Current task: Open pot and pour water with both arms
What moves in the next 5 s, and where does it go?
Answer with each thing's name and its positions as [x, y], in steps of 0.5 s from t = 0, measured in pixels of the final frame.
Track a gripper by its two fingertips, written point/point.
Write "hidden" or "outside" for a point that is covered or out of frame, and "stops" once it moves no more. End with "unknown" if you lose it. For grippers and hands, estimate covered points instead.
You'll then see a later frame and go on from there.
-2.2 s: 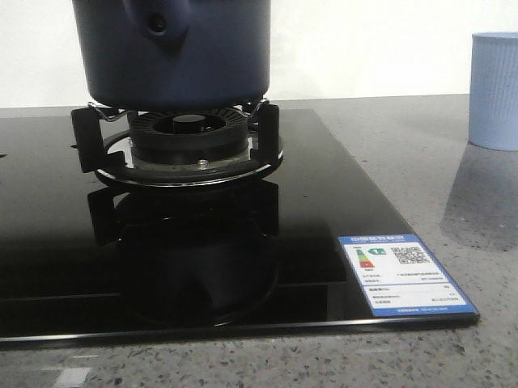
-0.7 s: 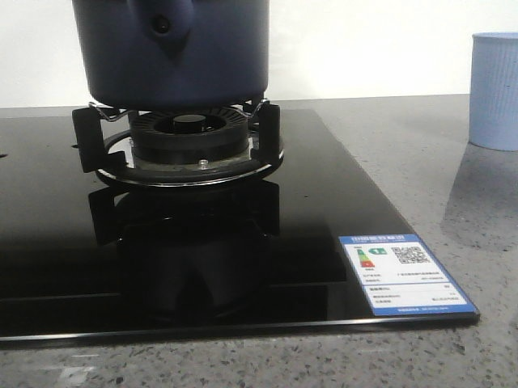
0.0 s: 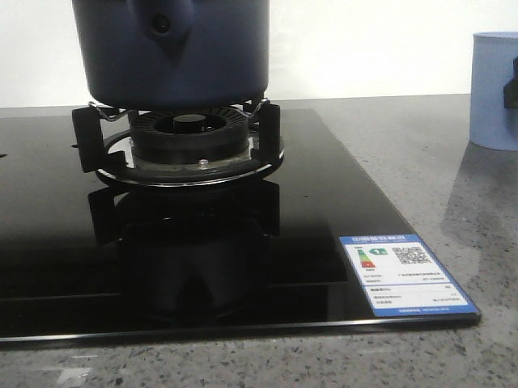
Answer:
light blue ribbed cup: [503, 91] [502, 88] [503, 86] [507, 79] [492, 45] [422, 0] hidden hidden hidden hidden hidden
right gripper: [507, 97]/[516, 97] [481, 97]/[516, 95] [468, 96]/[516, 93] [471, 90]/[516, 86] [474, 66]/[516, 63] outside outside outside outside outside outside

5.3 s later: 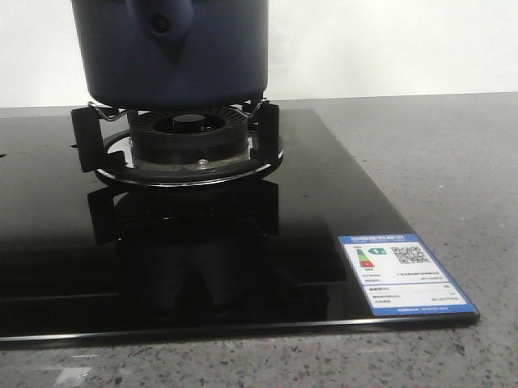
light blue ribbed cup: hidden hidden hidden hidden [494, 39] [474, 82] [474, 84] stops
right gripper: outside outside outside outside [464, 43]/[513, 40] [442, 94]/[503, 88] [448, 88]/[509, 81] [454, 81]/[515, 75] [472, 47]/[516, 43] [493, 0]/[516, 0] outside

